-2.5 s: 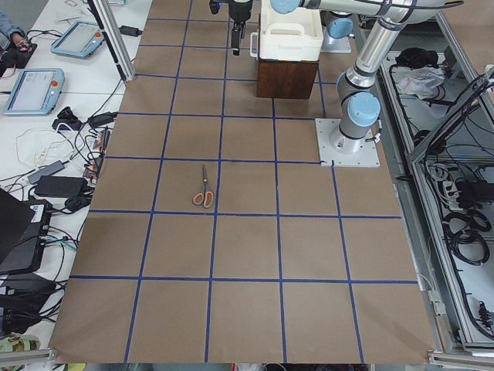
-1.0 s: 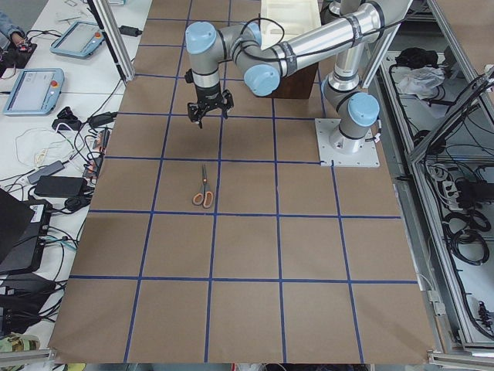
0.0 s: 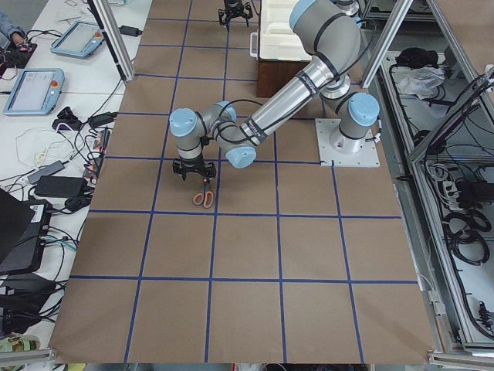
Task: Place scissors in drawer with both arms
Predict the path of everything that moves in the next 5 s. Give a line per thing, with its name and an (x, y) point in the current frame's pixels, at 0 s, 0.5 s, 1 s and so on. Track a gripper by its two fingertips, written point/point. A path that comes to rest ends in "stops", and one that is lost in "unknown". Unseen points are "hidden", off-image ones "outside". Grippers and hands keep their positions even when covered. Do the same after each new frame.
orange-handled scissors: (204, 190) (204, 190) (204, 190) (204, 190) (204, 190) (204, 190) (204, 190) (203, 191) (203, 191) (199, 184) (192, 181)
wooden drawer with white handle: (276, 50) (276, 50) (276, 50) (276, 50) (276, 50) (276, 50) (275, 50) (275, 50) (274, 50) (268, 50) (264, 50)
robot's left gripper: (186, 180)/(208, 183) (190, 186)/(212, 189) (196, 185)/(217, 188) (195, 185)/(216, 188) (196, 186)/(217, 189) (198, 187)/(218, 190) (198, 187)/(217, 189) (201, 188)/(213, 190) (202, 187)/(210, 189) (198, 181)/(206, 182) (198, 162)/(204, 163)
robot's right gripper: (229, 34)/(247, 29) (231, 45)/(249, 41) (233, 48)/(250, 43) (235, 49)/(252, 44) (237, 50)/(254, 44) (238, 53)/(254, 47) (238, 55)/(255, 49) (238, 56)/(255, 50) (235, 57)/(251, 50) (227, 56)/(244, 50) (223, 55)/(240, 50)

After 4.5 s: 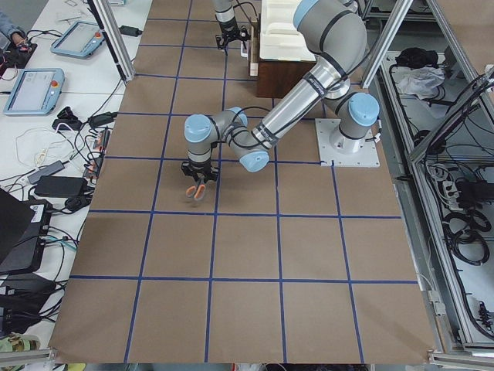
orange-handled scissors: (199, 184) (191, 180) (184, 177) (184, 177) (184, 177) (184, 177) (184, 177) (184, 177) (183, 173) (181, 169) (191, 138)
wooden drawer with white handle: (268, 50) (263, 50) (259, 50) (257, 50) (254, 50) (252, 50) (250, 50) (248, 50) (246, 50) (243, 50) (241, 50)
robot's left gripper: (197, 180)/(205, 182) (198, 160)/(204, 162) (204, 143)/(205, 143) (194, 147)/(200, 149) (175, 160)/(194, 168) (176, 169)/(195, 177) (179, 170)/(196, 178) (182, 172)/(195, 178) (184, 174)/(191, 176) (182, 165)/(189, 168) (188, 136)/(195, 139)
robot's right gripper: (227, 56)/(244, 50) (223, 55)/(240, 50) (217, 55)/(234, 51) (212, 55)/(230, 52) (212, 55)/(229, 51) (212, 55)/(229, 51) (210, 54)/(228, 51) (206, 53)/(223, 50) (204, 53)/(221, 50) (201, 52)/(218, 50) (198, 53)/(216, 50)

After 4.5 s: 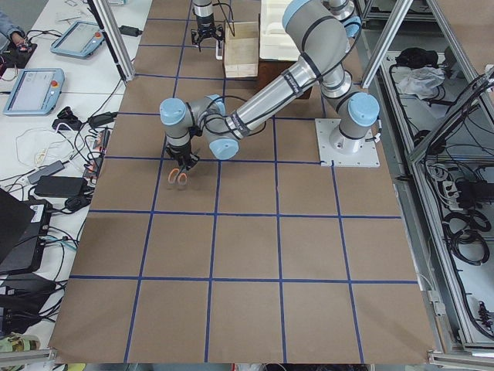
orange-handled scissors: (181, 169) (191, 136) (201, 104) (212, 81) (223, 66) (233, 52) (234, 48) (235, 44) (236, 44) (238, 45) (239, 47)
robot's left gripper: (182, 164)/(189, 167) (189, 134)/(196, 137) (199, 101)/(206, 103) (211, 81)/(219, 82) (218, 72)/(226, 72) (229, 53)/(237, 53) (232, 45)/(240, 45) (230, 43)/(237, 43) (234, 45)/(241, 44) (236, 47)/(242, 46) (237, 49)/(243, 48)
robot's right gripper: (200, 53)/(218, 50) (198, 53)/(216, 50) (197, 51)/(214, 48) (197, 49)/(214, 46) (200, 37)/(217, 33) (201, 18)/(215, 11) outside outside outside outside outside

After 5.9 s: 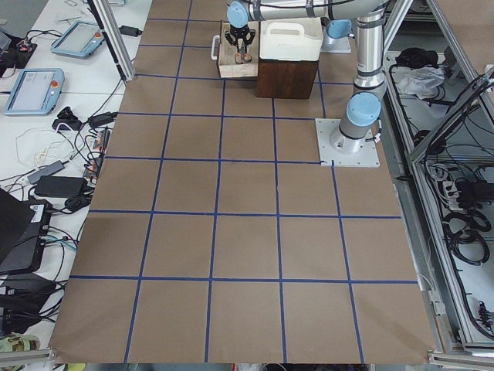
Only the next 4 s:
robot's left gripper: (239, 53)/(246, 53) (240, 53)/(246, 53) (232, 46)/(249, 46) (228, 32)/(248, 32) (229, 34)/(248, 27) (227, 50)/(238, 36) (234, 52)/(238, 36) (239, 53)/(240, 37) (240, 53)/(241, 37)

